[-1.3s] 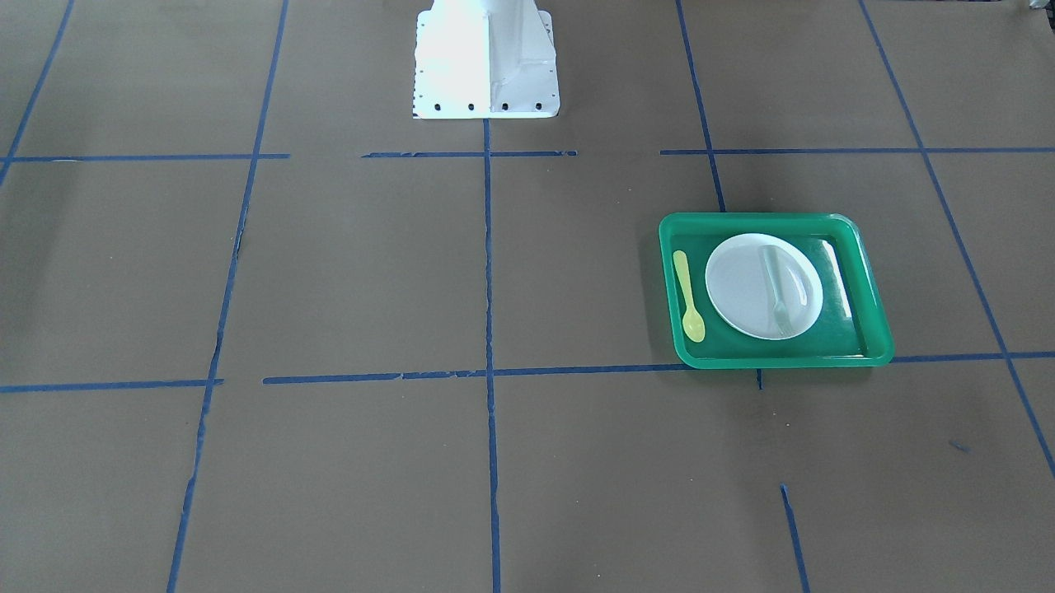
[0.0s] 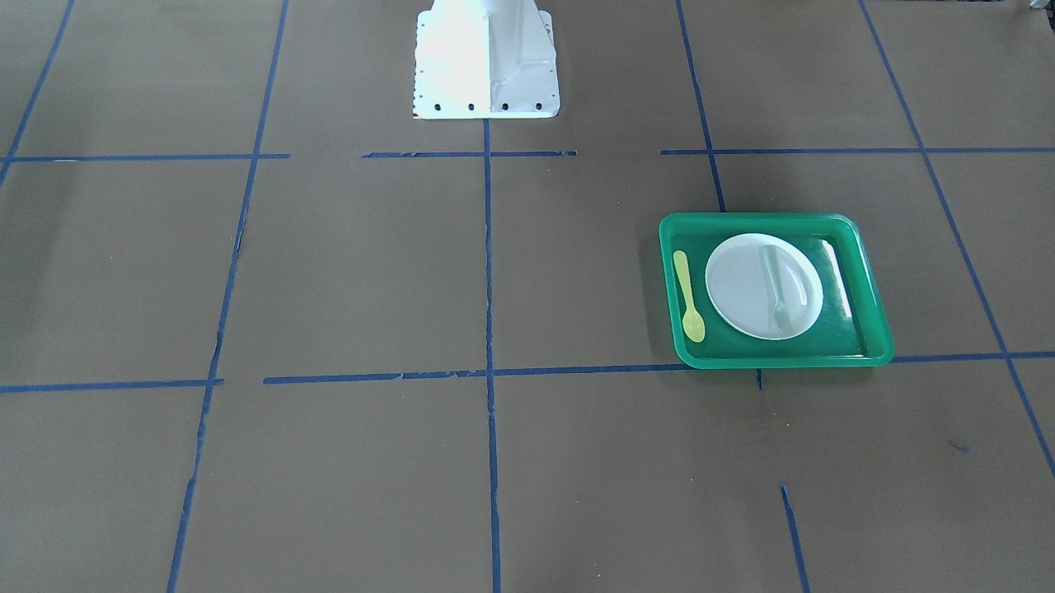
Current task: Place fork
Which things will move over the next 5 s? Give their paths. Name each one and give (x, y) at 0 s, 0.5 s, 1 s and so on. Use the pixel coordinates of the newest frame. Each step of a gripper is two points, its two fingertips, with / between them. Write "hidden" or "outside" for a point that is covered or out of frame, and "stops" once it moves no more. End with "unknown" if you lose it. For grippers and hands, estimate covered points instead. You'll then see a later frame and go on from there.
pale green plastic fork: (776, 287) (776, 287) (776, 287) (776, 287) (776, 287) (775, 287) (795, 285) (850, 283) (857, 286) (842, 293) (837, 295)
robot's left gripper: outside (996, 256)/(936, 251) (861, 273)/(808, 269) (810, 286)/(764, 282) (795, 292)/(755, 287) (784, 291)/(765, 289) (782, 290)/(773, 289) (860, 281)/(851, 281) (870, 288)/(861, 289) (842, 292)/(833, 292) (846, 291)/(825, 291)

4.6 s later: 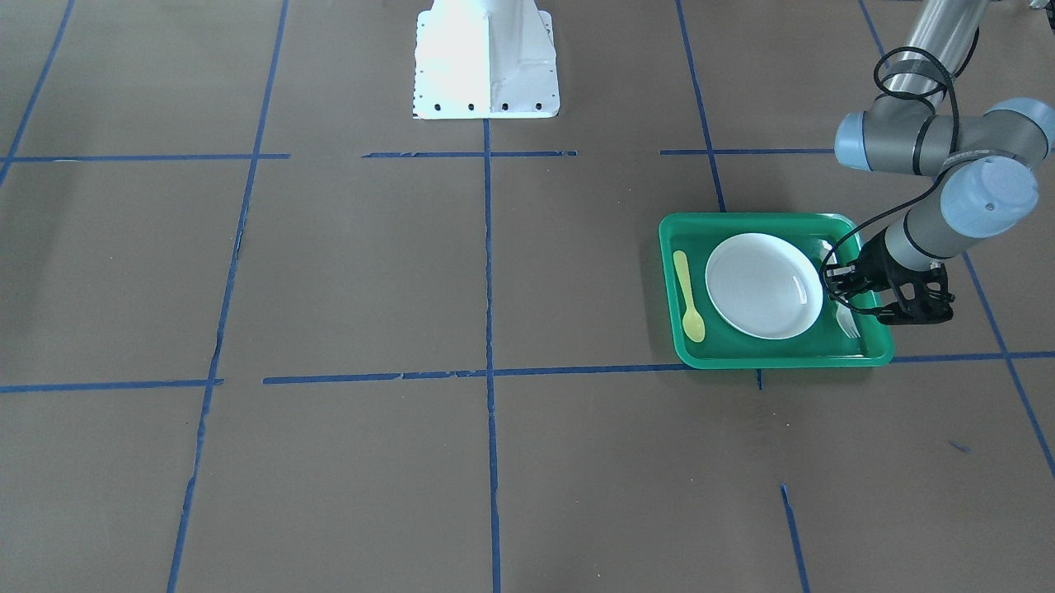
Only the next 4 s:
robot's left gripper: (840, 292)/(831, 293) (851, 291)/(827, 291) (932, 300)/(897, 300) outside/(1041, 265) outside outside outside outside outside

